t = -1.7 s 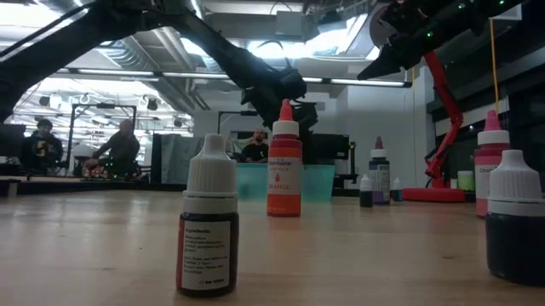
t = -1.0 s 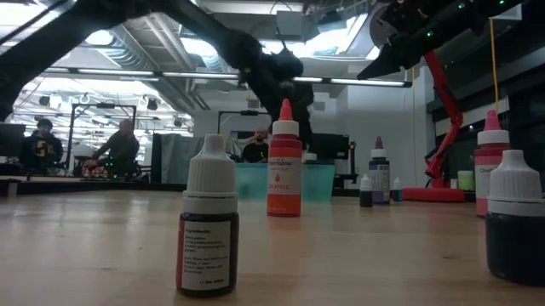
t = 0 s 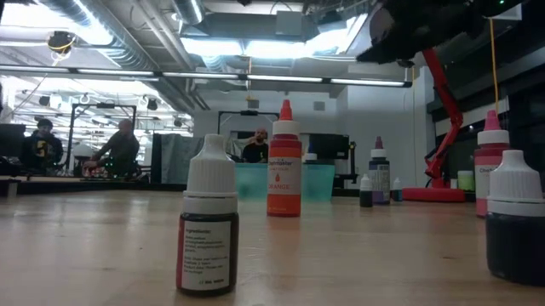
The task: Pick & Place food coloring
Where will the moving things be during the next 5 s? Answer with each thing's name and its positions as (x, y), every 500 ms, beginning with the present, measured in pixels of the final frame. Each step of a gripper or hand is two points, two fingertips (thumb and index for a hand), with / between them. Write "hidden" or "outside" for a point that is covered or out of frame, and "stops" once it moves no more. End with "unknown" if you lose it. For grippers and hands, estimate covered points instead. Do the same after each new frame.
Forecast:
small red food coloring bottle with white cap: (209, 217) (209, 217) (209, 217) (209, 217) (209, 217) (209, 217) (207, 218) (215, 186) (243, 104) (260, 73) (262, 118)
robot's left gripper: (249, 5)/outside outside (156, 93)/outside (230, 181)/(223, 168) (221, 205)/(216, 199) (226, 235)/(223, 245) (230, 240)/(230, 244) (227, 220)/(227, 218) (266, 40)/(271, 26) (265, 92)/(269, 88) (263, 118)/(266, 116)
robot's right gripper: (358, 59)/(358, 59) (371, 25)/(370, 26) outside outside outside outside outside outside outside (369, 17)/(368, 17) (359, 37)/(359, 38)

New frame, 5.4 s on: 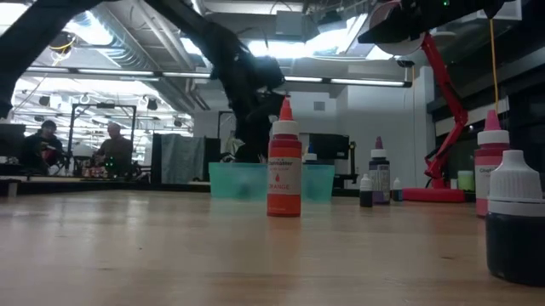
small red food coloring bottle with white cap: (261, 160) (256, 179) (255, 183) stops
orange food coloring bottle: (284, 163) (284, 163) (284, 163) (284, 163) (284, 163) (284, 163) (284, 163) (284, 163) (284, 163) (285, 163) (283, 147)
robot's left gripper: (267, 161)/(269, 160) (264, 180)/(266, 180) (262, 190)/(264, 190) (261, 189)/(265, 189) (267, 151)/(272, 150) (273, 75)/(273, 66) (268, 59)/(271, 45) (254, 91)/(254, 70) (264, 141)/(266, 127) (294, 162)/(299, 149) (292, 165)/(296, 157)
robot's right gripper: (358, 42)/(358, 42) (358, 42)/(358, 42) (358, 42)/(358, 42) (358, 42)/(358, 43) (359, 44)/(359, 44) (359, 44)/(359, 44) (359, 43)/(359, 44) (362, 50)/(362, 50) (367, 59)/(367, 59) stops

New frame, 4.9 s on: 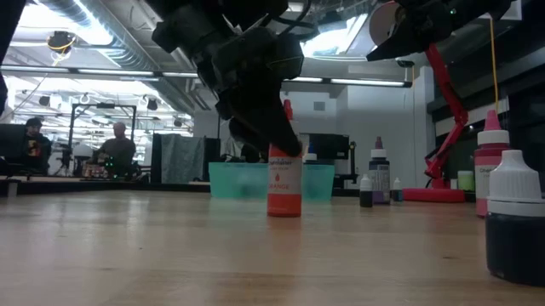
orange food coloring bottle: (285, 163) (273, 83) (265, 38) (264, 64) (272, 114) (284, 151) (291, 162) (295, 166) (298, 172) stops
human hand: outside outside outside outside outside outside outside (132, 9)/(213, 99) (170, 15)/(243, 100) outside outside
robot's left gripper: (291, 166)/(296, 157) (311, 94)/(315, 82) (266, 27)/(270, 17) (264, 64)/(269, 58) (276, 115)/(281, 112) (287, 150)/(289, 150) (300, 159)/(302, 159) (299, 161)/(302, 160) (301, 172)/(304, 171) (296, 172)/(300, 173) (290, 92)/(294, 87)

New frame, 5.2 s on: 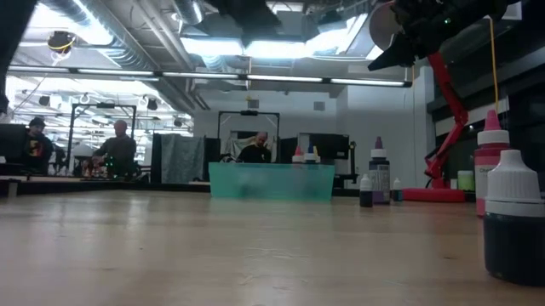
robot's left gripper: (282, 40)/(283, 30) outside outside (136, 65)/(136, 65) (136, 79)/(135, 78) stops
robot's right gripper: (368, 70)/(368, 70) (366, 66)/(366, 66) (366, 66)/(366, 65) (366, 65)/(366, 65) (366, 93)/(366, 94) (384, 150)/(387, 148) (400, 171)/(403, 168) (382, 152)/(387, 151) (394, 172)/(398, 171) (396, 178)/(400, 175) (397, 188)/(401, 186)

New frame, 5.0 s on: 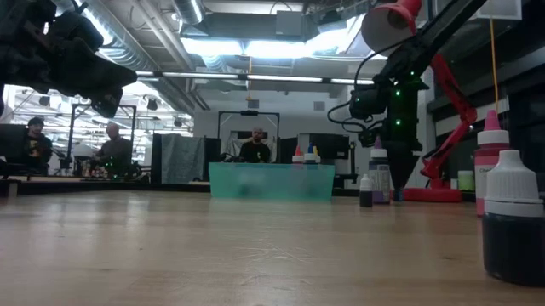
small blue food coloring bottle with white cap: (398, 190) (398, 190) (397, 179) (374, 150) (339, 106) (312, 90) (293, 127) (275, 163) (276, 175) (278, 180) (277, 185)
robot's right gripper: (397, 188)/(401, 186) (395, 189)/(397, 188) (398, 184)/(399, 184) (374, 150)/(375, 149) (336, 108)/(337, 109) (305, 62)/(306, 64) (281, 110)/(282, 110) (274, 159)/(275, 158) (275, 172)/(276, 171) (275, 174)/(276, 173) (275, 184)/(275, 184)

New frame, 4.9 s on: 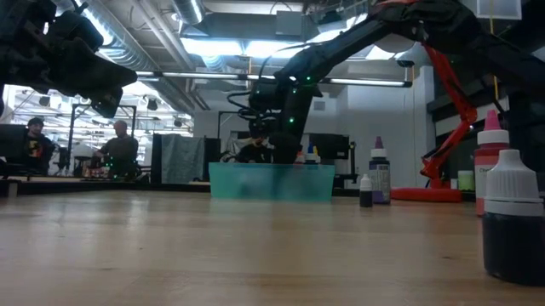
small blue food coloring bottle with white cap: (278, 184) (273, 185) (268, 185) stops
purple food coloring bottle: (379, 173) (379, 173) (379, 173) (379, 173) (379, 173) (379, 173) (379, 173) (378, 173) (378, 173) (371, 162) (336, 121)
robot's right gripper: (276, 184)/(276, 184) (269, 182)/(270, 182) (269, 182)/(270, 182) (270, 175)/(271, 175) (278, 117)/(278, 118) (357, 92)/(358, 93) (386, 117)/(388, 119) (380, 161)/(382, 162) (373, 168)/(374, 169) (373, 166)/(374, 168) (325, 97)/(327, 102)

